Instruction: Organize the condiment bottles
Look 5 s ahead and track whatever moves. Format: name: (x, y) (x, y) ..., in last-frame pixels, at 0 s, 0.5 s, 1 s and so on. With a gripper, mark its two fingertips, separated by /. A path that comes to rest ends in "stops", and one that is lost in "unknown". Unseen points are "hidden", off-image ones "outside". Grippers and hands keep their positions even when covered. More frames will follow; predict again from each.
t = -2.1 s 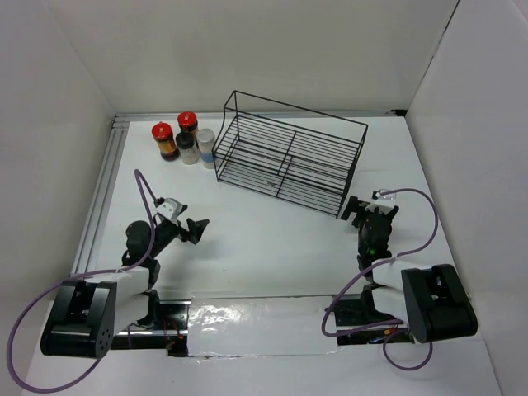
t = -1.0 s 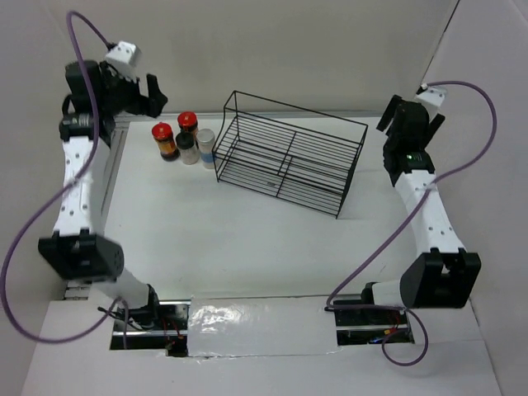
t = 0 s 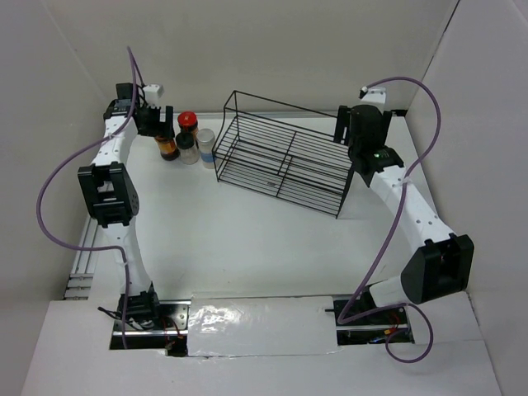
red-lid sauce jar: (165, 141) (164, 140) (182, 134) (211, 127) (240, 119) (243, 121) (241, 125) stops
robot's left gripper: (150, 132)/(173, 135) (152, 131)/(171, 134) (150, 132)/(169, 135) (151, 88)/(173, 95) (237, 101)/(252, 116) (233, 114)/(248, 128) (232, 113)/(248, 126) (230, 101)/(250, 116) (177, 79)/(177, 79) (161, 131)/(183, 138) (170, 143)/(189, 153)
robot's right gripper: (345, 128)/(373, 132) (342, 131)/(370, 134) (343, 131)/(372, 134) (344, 130)/(372, 133) (343, 130)/(372, 133) (343, 133)/(372, 136) (343, 133)/(371, 136) (341, 134)/(370, 137) (339, 132)/(364, 134) (333, 133)/(361, 134) (331, 133)/(358, 134)

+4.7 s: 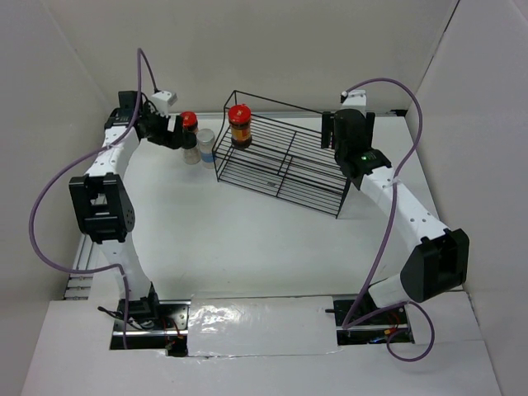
black-cap shaker bottle: (189, 148) (190, 148) (190, 147) (180, 147) (164, 132) (242, 134) (297, 146) (302, 151) stops
robot's left gripper: (163, 135)/(184, 143) (174, 143)/(193, 153) (182, 141)/(197, 149) (179, 144)/(194, 151) (153, 124)/(172, 131) (237, 117)/(248, 137) (296, 134)/(306, 153) (299, 135)/(311, 152) (295, 141)/(310, 162) (286, 116)/(302, 137) (149, 129)/(169, 144)
robot's right gripper: (331, 133)/(359, 134) (330, 134)/(358, 134) (331, 133)/(359, 134) (331, 134)/(358, 134) (338, 125)/(367, 129) (354, 113)/(384, 122) (359, 140)/(388, 150) (355, 150)/(386, 159) (348, 152)/(379, 160) (343, 152)/(375, 159) (328, 141)/(360, 142)

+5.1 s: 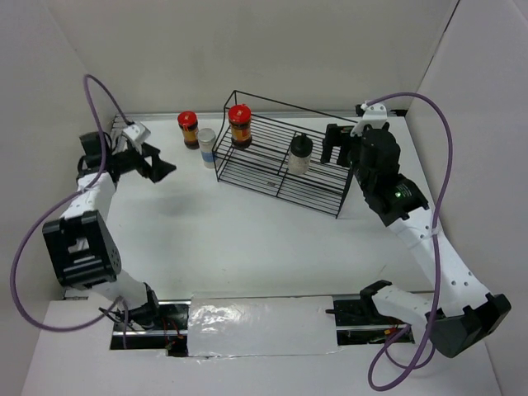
silver-lid bottle with blue label: (207, 148) (207, 148) (207, 148) (209, 146) (208, 145) (176, 120) (186, 114) (229, 151) (235, 158) (251, 157) (311, 143)
robot's left gripper: (160, 150)/(176, 165) (186, 138)/(196, 158) (197, 136)/(205, 156) (210, 140)/(216, 159) (210, 143)/(215, 155) (176, 121)/(184, 132) (203, 120)/(206, 137) (236, 151)/(234, 169) (241, 156)/(238, 175) (238, 149)/(237, 175) (217, 134)/(225, 154)
robot's right gripper: (324, 140)/(357, 139) (320, 136)/(352, 132) (313, 128)/(344, 124) (314, 126)/(346, 121) (315, 127)/(347, 122) (310, 119)/(342, 112) (251, 136)/(273, 111) (224, 158)/(241, 130) (225, 155)/(237, 138) (238, 154)/(252, 139) (309, 124)/(333, 124)

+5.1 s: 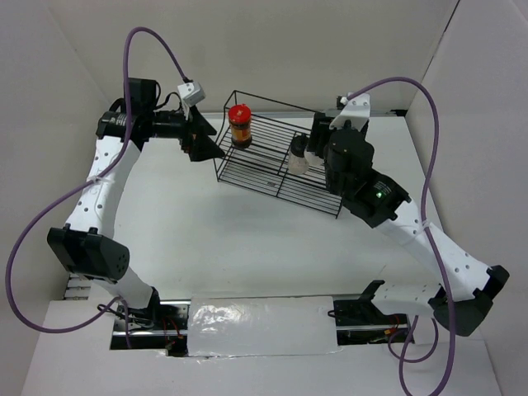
silver-lid bottle with blue label: (319, 141) (336, 154) stops
red-lid sauce jar: hidden hidden (190, 130) (190, 130) (190, 130) (190, 130) (193, 131) (205, 133) (216, 135) (247, 137) (268, 141)
robot's left gripper: (216, 133)/(225, 153) (200, 123)/(214, 142) (188, 116)/(204, 135) (172, 108)/(192, 125) (174, 115)/(194, 126) (183, 115)/(202, 126) (180, 129)/(196, 136) (180, 126)/(195, 134) (195, 104)/(207, 124) (254, 129)/(260, 147) (266, 132)/(276, 148)
robot's right gripper: (317, 124)/(341, 126) (338, 144)/(359, 148) (335, 145)/(355, 148) (331, 139)/(362, 143) (342, 129)/(377, 131) (342, 126)/(377, 128) (338, 127)/(373, 128) (343, 128)/(379, 131) (345, 129)/(380, 133) (345, 134)/(379, 138) (353, 137)/(388, 143)

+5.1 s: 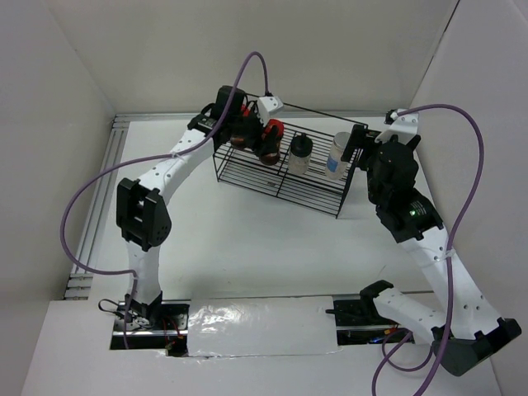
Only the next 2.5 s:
robot's left gripper: (268, 133)/(278, 149) (268, 127)/(280, 143) (268, 115)/(284, 134) (259, 66)/(279, 90) (121, 104)/(149, 111) (149, 142)/(171, 144)
robot's right gripper: (353, 137)/(388, 143) (353, 137)/(388, 143) (352, 138)/(385, 144) (377, 99)/(407, 112) (408, 144)/(431, 164) (408, 146)/(429, 168)

